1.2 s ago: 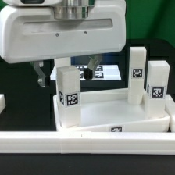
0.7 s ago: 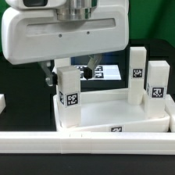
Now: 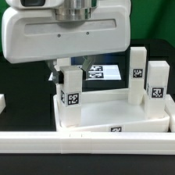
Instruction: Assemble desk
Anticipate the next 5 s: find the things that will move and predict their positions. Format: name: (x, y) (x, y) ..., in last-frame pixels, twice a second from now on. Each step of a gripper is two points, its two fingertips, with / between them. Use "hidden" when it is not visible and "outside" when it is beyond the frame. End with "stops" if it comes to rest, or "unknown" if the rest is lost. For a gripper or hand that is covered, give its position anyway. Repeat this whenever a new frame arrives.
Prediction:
gripper: (62, 82)/(78, 80) (61, 81)/(78, 81) (63, 80)/(77, 84) (68, 79)/(76, 85) (70, 79)/(76, 86) (65, 78)/(89, 88) (59, 81)/(95, 85) (54, 84)/(93, 83) (60, 84)/(84, 82) (63, 84)/(80, 83) (60, 82)/(76, 84)

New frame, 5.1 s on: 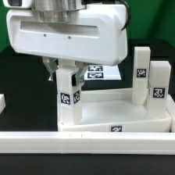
white desk leg: (69, 96) (72, 97) (72, 97) (72, 97) (72, 97) (72, 97) (71, 97) (71, 97) (67, 96) stops
white desk top with attached legs: (113, 111) (111, 110) (113, 111) (113, 111) (113, 111) (113, 111) (113, 112) (114, 112) (114, 114) stops
gripper: (60, 82)/(75, 84) (64, 81)/(73, 86) (65, 81)/(69, 87) (61, 79)/(83, 91) (57, 82)/(91, 88) (52, 84)/(90, 84) (50, 86)/(88, 83) (61, 85)/(78, 84) (57, 84)/(73, 85) (59, 82)/(74, 85) (50, 82)/(83, 87)

